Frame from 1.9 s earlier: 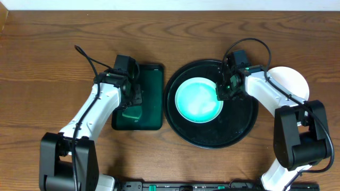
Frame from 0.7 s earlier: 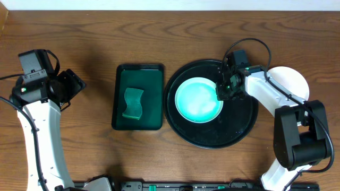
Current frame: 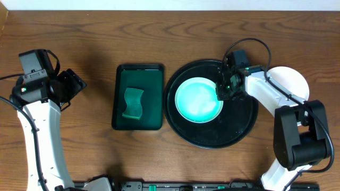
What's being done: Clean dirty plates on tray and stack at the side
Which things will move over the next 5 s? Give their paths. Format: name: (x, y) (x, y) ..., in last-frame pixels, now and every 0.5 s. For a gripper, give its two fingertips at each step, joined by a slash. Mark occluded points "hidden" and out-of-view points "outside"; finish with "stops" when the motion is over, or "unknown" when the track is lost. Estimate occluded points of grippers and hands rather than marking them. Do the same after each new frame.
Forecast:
mint green plate: (199, 100) (199, 100) (199, 100) (199, 100) (199, 100) (199, 100) (198, 100) (199, 98) (200, 93) (191, 85) (168, 78)
robot's right gripper: (220, 95)/(221, 95) (220, 95)/(221, 95) (218, 95)/(222, 94) (219, 95)/(219, 95) (219, 95)/(219, 95) (219, 95)/(219, 95) (219, 96)/(219, 96) (221, 95)/(221, 95) (223, 87)/(223, 87) (218, 79)/(218, 79) (182, 67)/(182, 67)

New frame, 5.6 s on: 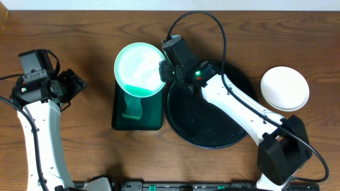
mint green plate: (140, 70) (138, 60) (135, 50) (135, 49) (135, 50) (135, 51) (135, 51) (135, 51) (135, 51) (134, 55) (139, 65)
robot's right gripper: (166, 64)/(166, 64) (171, 54)/(171, 54) (165, 40)/(165, 40) (150, 44)/(150, 44) (148, 45)/(148, 45) (148, 43)/(148, 43) (148, 43)/(148, 43) (148, 43)/(148, 43) (148, 43)/(148, 43) (146, 48)/(146, 48) (156, 60)/(156, 60)

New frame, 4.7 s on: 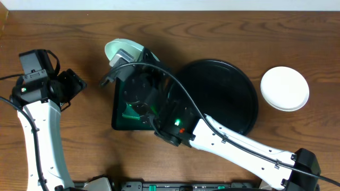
mint green plate: (133, 57) (143, 71) (199, 72) (255, 74) (289, 77) (287, 81) (286, 86) stops
robot's right gripper: (147, 51)/(147, 51) (168, 59)/(168, 59) (222, 48)/(222, 48) (309, 75)/(309, 75) (308, 98)/(308, 98) (299, 89)/(313, 106) (263, 74)/(281, 81) (247, 79)/(271, 80) (248, 79)/(272, 80) (248, 79)/(272, 80) (259, 67)/(289, 66)

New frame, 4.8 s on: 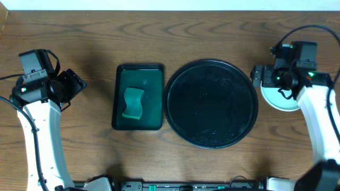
robot's right gripper: (252, 73)/(279, 73) (269, 65)/(303, 63) (283, 82)/(325, 79) (290, 127)/(339, 125) (282, 143)/(329, 139) (292, 130)/outside (281, 115)/(331, 111) (275, 112)/(321, 108) (264, 108)/(305, 104) (249, 107)/(280, 104) (250, 109)/(280, 107)

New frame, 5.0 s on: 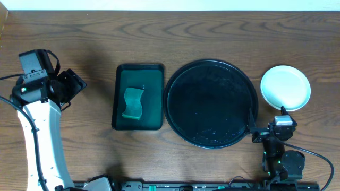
robot's left gripper: (59, 98)/(77, 83) (59, 98)/(77, 83) (59, 98)/(77, 83) (59, 98)/(77, 83) (52, 97)/(71, 80) (41, 112)/(66, 95) (39, 139)/(66, 124) (55, 178)/(82, 167) (57, 162)/(83, 155) (45, 111)/(73, 110) (64, 103)/(88, 101)

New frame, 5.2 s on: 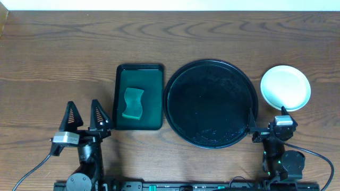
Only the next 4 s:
robot's left gripper: (70, 103)/(93, 100) (84, 103)/(105, 100) (93, 111)/(113, 106) stops

